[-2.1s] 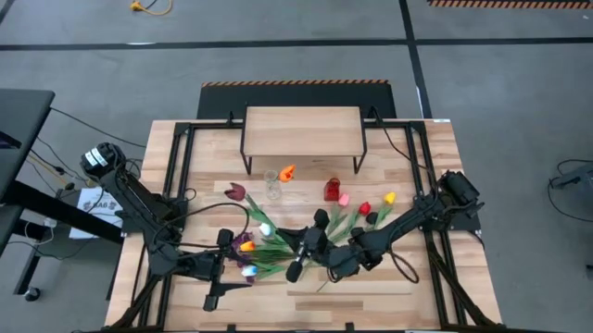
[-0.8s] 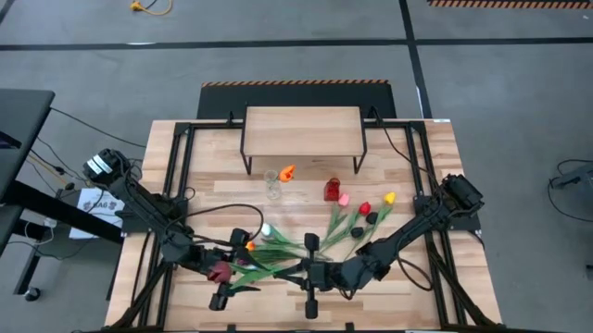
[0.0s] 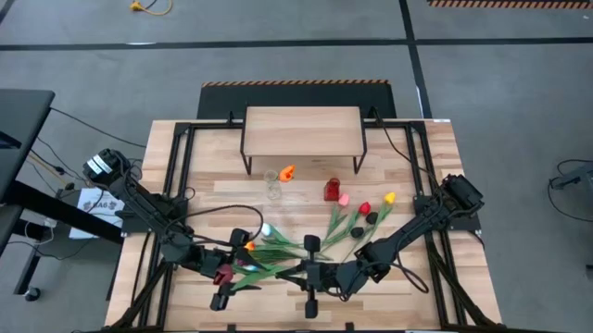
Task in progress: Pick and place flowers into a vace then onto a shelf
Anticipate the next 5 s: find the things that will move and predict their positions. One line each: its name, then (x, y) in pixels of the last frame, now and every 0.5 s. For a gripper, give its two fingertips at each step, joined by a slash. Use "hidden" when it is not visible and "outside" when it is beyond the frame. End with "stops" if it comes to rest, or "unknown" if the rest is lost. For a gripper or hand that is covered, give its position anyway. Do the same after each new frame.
dark maroon tulip: (252, 274) (251, 274) (250, 272) (247, 262) (231, 218) (232, 192) (246, 177) (255, 170) (257, 176) (257, 177) (261, 179)
robot's left gripper: (266, 271)/(261, 288) (263, 275)/(263, 279) (263, 274)/(262, 274) (261, 256)/(261, 256) (244, 220)/(244, 220) (240, 170)/(240, 170) (253, 163)/(253, 163) (262, 165)/(264, 169) (258, 164)/(262, 178) (249, 159)/(254, 173) (238, 156)/(243, 167)
robot's right gripper: (276, 274)/(276, 274) (277, 271)/(277, 271) (277, 281)/(277, 272) (280, 287)/(280, 266) (286, 284)/(287, 266) (296, 299)/(294, 281) (298, 303)/(297, 285) (299, 302)/(297, 284) (299, 302)/(298, 284) (302, 300)/(300, 282) (306, 297)/(305, 279)

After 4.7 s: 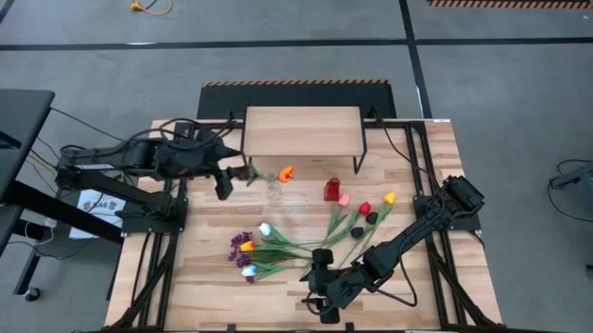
dark maroon tulip: (257, 177) (264, 180) (271, 184) (275, 186) stops
robot's left gripper: (241, 153)/(247, 166) (240, 168)/(243, 177) (230, 188)/(232, 196) (229, 230)/(230, 235) (235, 240)/(235, 245) (236, 246)/(236, 252) stops
robot's right gripper: (302, 300)/(301, 282) (317, 294)/(316, 277) (332, 299)/(333, 282) (341, 301)/(343, 284) (350, 285)/(352, 269) (352, 275)/(354, 260) (354, 280)/(356, 265) (366, 296)/(370, 280) (337, 295)/(343, 280) (366, 256)/(375, 251) (377, 249)/(385, 246)

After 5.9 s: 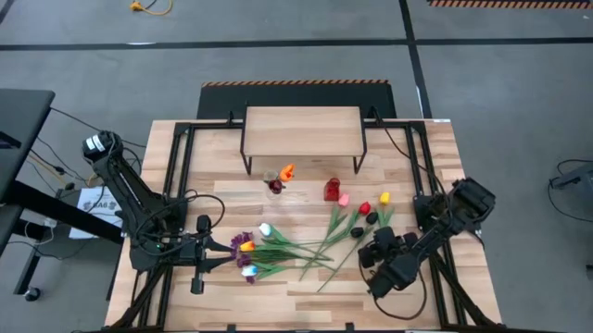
yellow tulip: (384, 222) (375, 222) (383, 216) (379, 212) (343, 234) (307, 284) (290, 331) (270, 321) (250, 310) (234, 300) (232, 294)
robot's left gripper: (236, 252)/(236, 258) (236, 252)/(236, 258) (236, 252)/(236, 257) (236, 252)/(236, 257) (236, 252)/(236, 258) (237, 252)/(236, 258) (241, 252)/(241, 258) (247, 283)/(244, 289) (251, 283)/(248, 289) (256, 281)/(254, 287) (256, 283)/(253, 289)
robot's right gripper: (379, 242)/(388, 240) (383, 245)/(383, 245) (398, 239)/(398, 239) (393, 228)/(393, 228) (361, 248)/(361, 248) (319, 294)/(319, 294) (292, 321)/(292, 321) (271, 301)/(271, 301) (264, 293)/(264, 293) (259, 291)/(259, 291) (257, 286)/(257, 286)

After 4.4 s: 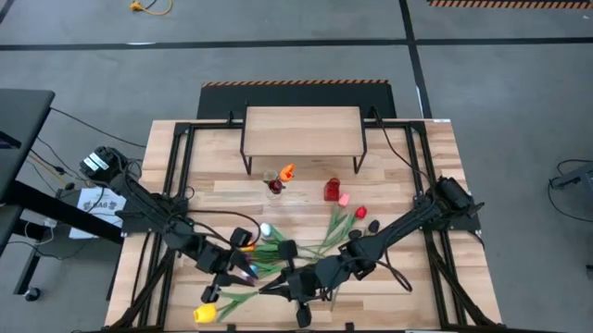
yellow tulip: (234, 302) (232, 295) (231, 292) (230, 289) (236, 279) (242, 268) (231, 246) (213, 211) (195, 172) (209, 164) (226, 154)
robot's left gripper: (257, 280)/(254, 286) (256, 283)/(253, 289) (257, 280)/(251, 291) (255, 282)/(249, 292) (254, 286)/(253, 286) (256, 275)/(256, 275) (246, 245)/(246, 245) (229, 203)/(229, 203) (214, 171)/(214, 171) (223, 156)/(223, 156) (233, 146)/(233, 146)
robot's right gripper: (260, 291)/(260, 291) (257, 287)/(257, 287) (256, 282)/(256, 282) (256, 280)/(256, 280) (258, 286)/(257, 279) (266, 287)/(264, 266) (278, 280)/(280, 260) (286, 291)/(288, 271) (287, 294)/(289, 274) stops

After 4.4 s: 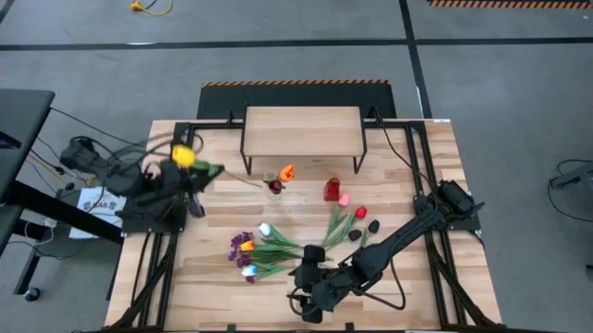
yellow tulip: (206, 166) (222, 156) (239, 146) (247, 144) (249, 143) (249, 143) (249, 144) (249, 145) (256, 150) (284, 167) (288, 178)
robot's left gripper: (225, 167)/(225, 167) (230, 144)/(230, 144) (245, 147)/(245, 147) (253, 146)/(253, 146) (256, 146)/(256, 146) (256, 146)/(256, 148) (256, 147)/(256, 148) (256, 147)/(256, 149) (256, 146)/(257, 152) (254, 147)/(255, 158) (247, 147)/(249, 157)

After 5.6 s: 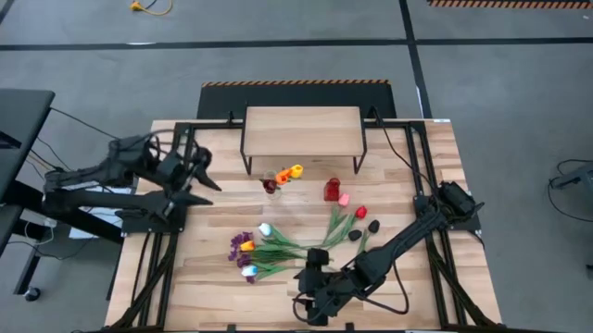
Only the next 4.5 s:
robot's left gripper: (221, 191)/(214, 203) (212, 222)/(203, 233) (219, 239)/(209, 248) (219, 255)/(209, 265) (220, 260)/(211, 270) (220, 260)/(211, 271) (221, 260)/(213, 271) (227, 250)/(221, 262) (227, 250)/(221, 262) (221, 259)/(214, 270)
robot's right gripper: (294, 299)/(295, 279) (303, 303)/(300, 283) (318, 301)/(313, 279) (341, 275)/(342, 256) (325, 266)/(327, 248) (339, 258)/(339, 241) (340, 262)/(341, 245) (318, 253)/(318, 237) (315, 252)/(315, 235) (331, 272)/(332, 256)

